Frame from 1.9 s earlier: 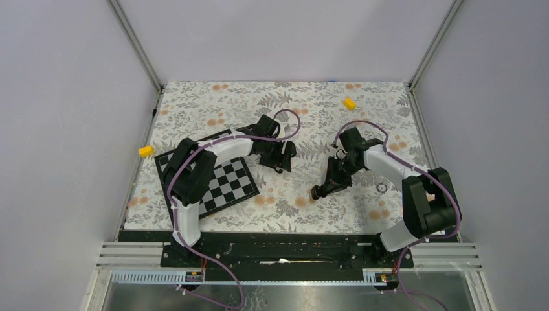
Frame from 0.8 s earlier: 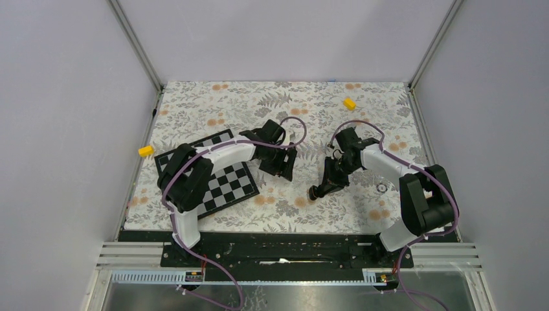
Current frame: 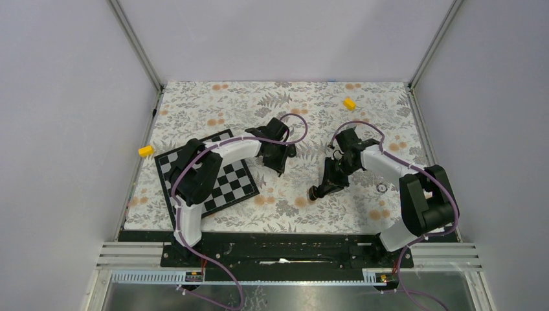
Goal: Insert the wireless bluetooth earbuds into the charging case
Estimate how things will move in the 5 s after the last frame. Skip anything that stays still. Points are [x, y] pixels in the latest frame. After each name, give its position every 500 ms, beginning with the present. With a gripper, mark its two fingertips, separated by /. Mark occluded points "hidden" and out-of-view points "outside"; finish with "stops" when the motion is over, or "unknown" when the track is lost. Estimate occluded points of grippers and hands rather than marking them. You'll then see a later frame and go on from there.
black charging case: [313, 192] [313, 193] [312, 193] [311, 193] [306, 183] [302, 172] [296, 175] [292, 183] stops
small black earbud: [280, 174] [280, 174] hidden [298, 172] hidden hidden hidden hidden hidden hidden hidden
robot's left gripper: [279, 170]/[283, 172] [280, 171]/[282, 171] [289, 152]/[291, 152] [295, 162]/[297, 162] [300, 165]/[302, 166] [301, 165]/[303, 166] [303, 166]/[305, 167] [305, 169]/[306, 171] [304, 176]/[305, 177] stops
robot's right gripper: [320, 193]/[322, 193] [320, 193]/[322, 193] [320, 193]/[322, 193] [318, 194]/[320, 194] [311, 180]/[313, 180] [306, 170]/[308, 171] [299, 173]/[301, 173] [299, 184]/[301, 184] stops

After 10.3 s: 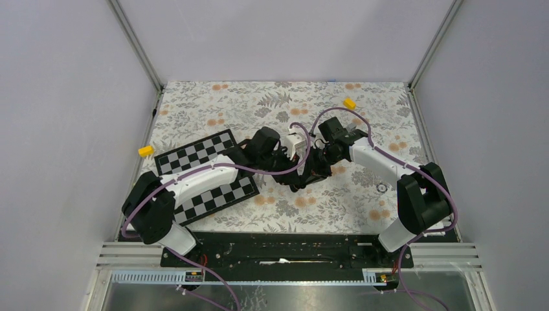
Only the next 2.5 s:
black charging case: [294, 185] [295, 184] [296, 183] [300, 184] [304, 185] [309, 185]
robot's left gripper: [299, 181]/[300, 183] [301, 182]/[302, 184] [298, 181]/[302, 186] [298, 169]/[304, 176] [292, 162]/[299, 169] [291, 162]/[299, 168]
robot's right gripper: [301, 183]/[303, 183] [302, 183]/[304, 184] [302, 182]/[304, 182] [304, 180]/[306, 180] [316, 183]/[319, 183] [321, 182]/[328, 183]

